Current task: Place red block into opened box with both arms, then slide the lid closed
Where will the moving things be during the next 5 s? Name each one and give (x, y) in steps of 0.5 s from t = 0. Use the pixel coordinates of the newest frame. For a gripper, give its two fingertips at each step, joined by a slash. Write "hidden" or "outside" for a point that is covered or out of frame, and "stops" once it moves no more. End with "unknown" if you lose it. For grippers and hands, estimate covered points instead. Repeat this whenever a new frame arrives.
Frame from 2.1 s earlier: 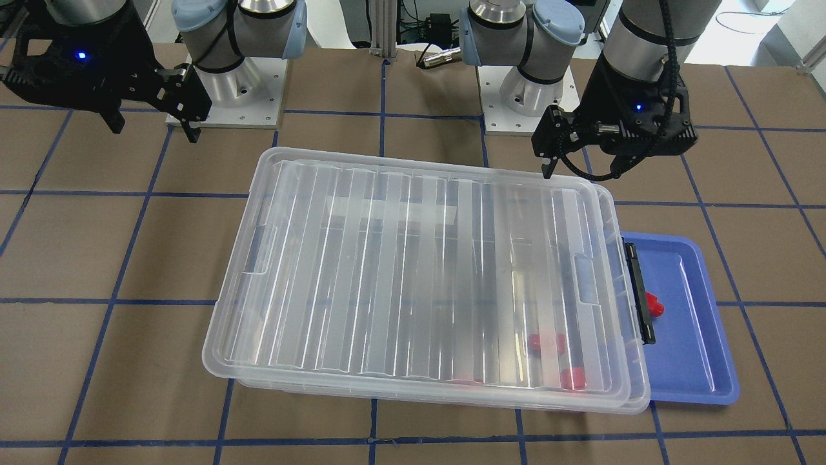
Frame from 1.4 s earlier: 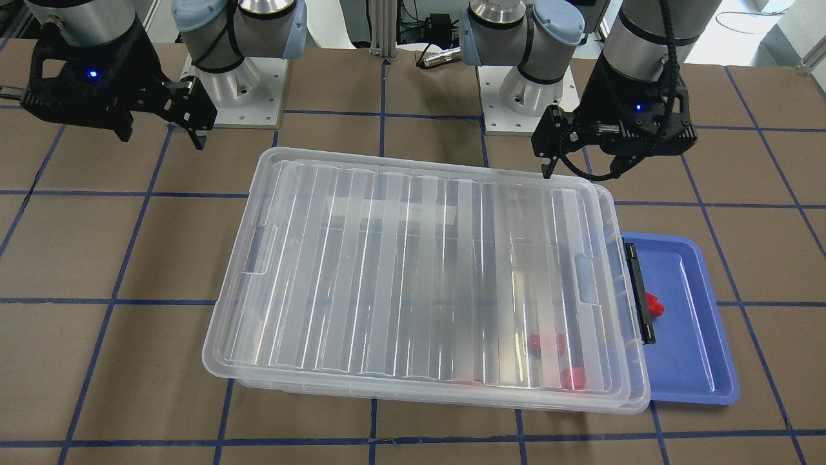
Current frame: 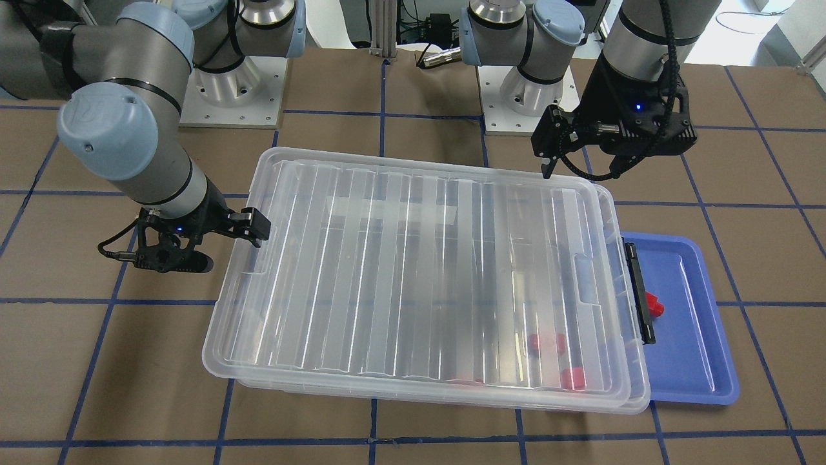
clear plastic lid: (427, 274) (415, 274) (402, 274) (383, 273) (365, 272) (348, 270) (330, 269) (317, 268) (307, 268) (298, 267) (294, 267)
robot's left gripper: (609, 175)/(547, 175) (609, 175)/(547, 175) (609, 175)/(547, 175) (609, 175)/(547, 175) (609, 175)/(547, 175) (609, 175)/(547, 175) (609, 175)/(547, 175) (609, 175)/(547, 175) (609, 175)/(547, 175) (611, 174)/(549, 174) (638, 186)/(579, 191)
robot's right gripper: (256, 241)/(202, 238) (251, 248)/(197, 244) (237, 250)/(181, 245) (214, 252)/(158, 245) (192, 253)/(134, 247) (168, 256)/(109, 252) (149, 257)/(88, 254) (130, 255)/(68, 254) (116, 254)/(52, 254) (113, 254)/(48, 255) (101, 253)/(36, 253)

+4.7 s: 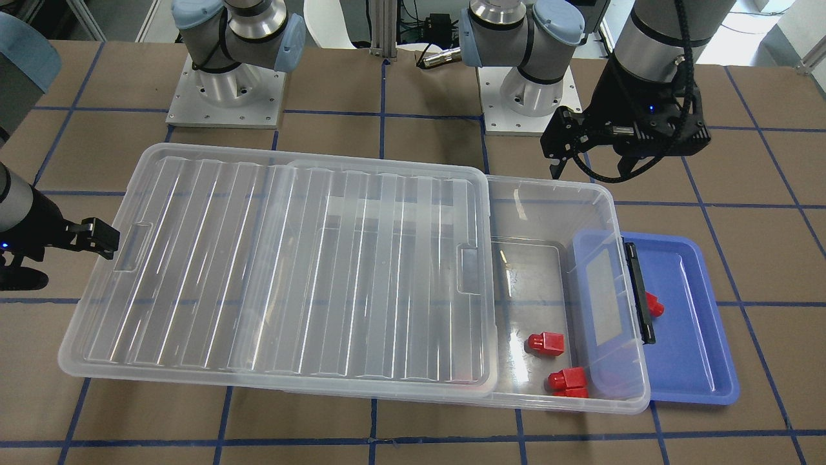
red block: (652, 306) (652, 306) (652, 306) (652, 306) (652, 306) (652, 306) (652, 306) (662, 303) (677, 299) (692, 295) (641, 278)
robot's left gripper: (618, 175)/(556, 176) (661, 195)/(604, 203) (702, 210)/(653, 224) (734, 247)/(693, 266) (718, 286)/(688, 310) (693, 300)/(671, 328) (668, 293)/(648, 321) (653, 293)/(637, 316) (650, 303)/(642, 313) (693, 300)/(684, 310) (676, 270)/(662, 278)
robot's right gripper: (107, 253)/(42, 254) (100, 251)/(34, 251) (89, 241)/(20, 240) (65, 201)/outside (66, 191)/outside (68, 190)/outside (71, 189)/outside (73, 190)/outside (74, 195)/outside (74, 197)/outside (74, 205)/(1, 198)

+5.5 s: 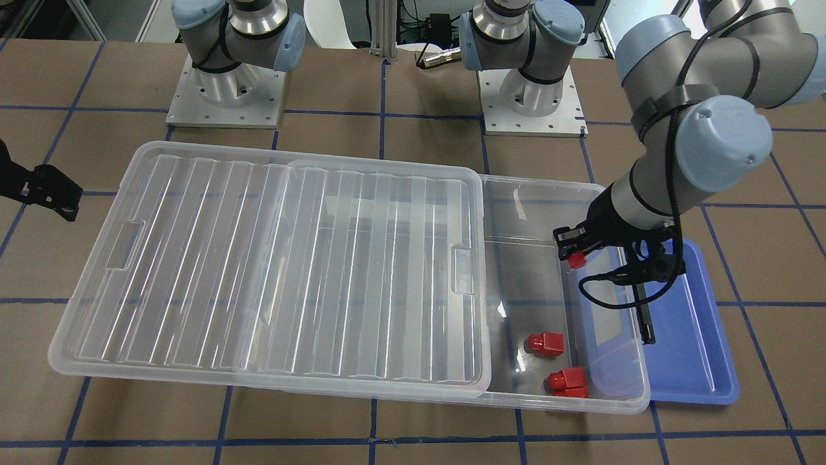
clear plastic lid: (289, 266) (289, 266) (289, 266) (289, 266) (289, 266) (289, 266) (289, 266) (289, 266) (289, 266) (305, 268) (327, 270)
red block: (576, 257) (555, 267) (539, 276) (534, 282) stops
robot's left gripper: (581, 252)/(562, 255) (549, 259)/(531, 260) (545, 279)/(528, 278) (541, 286)/(524, 285) (556, 284)/(519, 283) (577, 265)/(528, 265) (588, 218)/(531, 218) (601, 182)/(541, 183) (608, 185)/(547, 186) stops
robot's right gripper: (70, 215)/outside (71, 215)/outside (73, 218)/(1, 210) (73, 222)/(1, 214) (67, 225)/outside (72, 224)/(1, 217) (88, 225)/(24, 217) (87, 217)/(27, 208) (100, 221)/(42, 213) (102, 231)/(44, 222) (124, 240)/(64, 236)

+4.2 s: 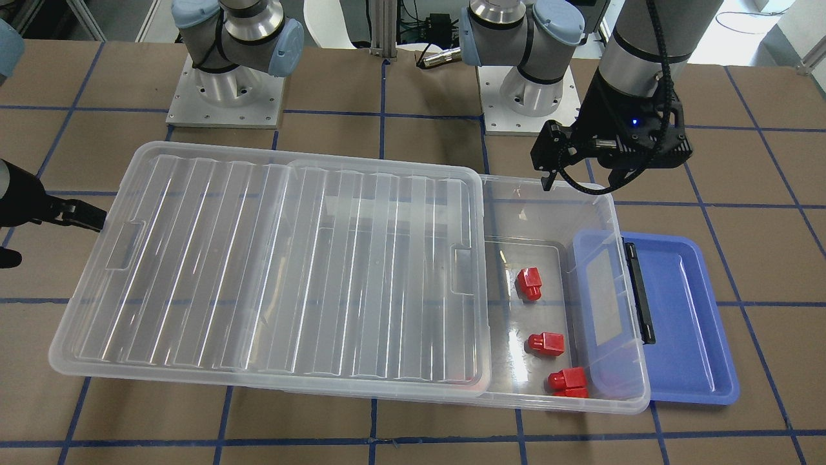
clear plastic lid: (289, 266) (312, 269) (334, 271) (357, 274) (376, 275) (389, 275) (400, 274) (407, 274) stops
robot's right gripper: (100, 226)/(42, 217) (107, 232)/(49, 225) (133, 243)/(72, 239) (162, 249)/(102, 248) (182, 251)/(122, 251) (191, 251)/(131, 251) (208, 252)/(148, 252) (222, 251)/(162, 250) (227, 251)/(167, 251) (219, 253)/(158, 252) (207, 254)/(143, 253)

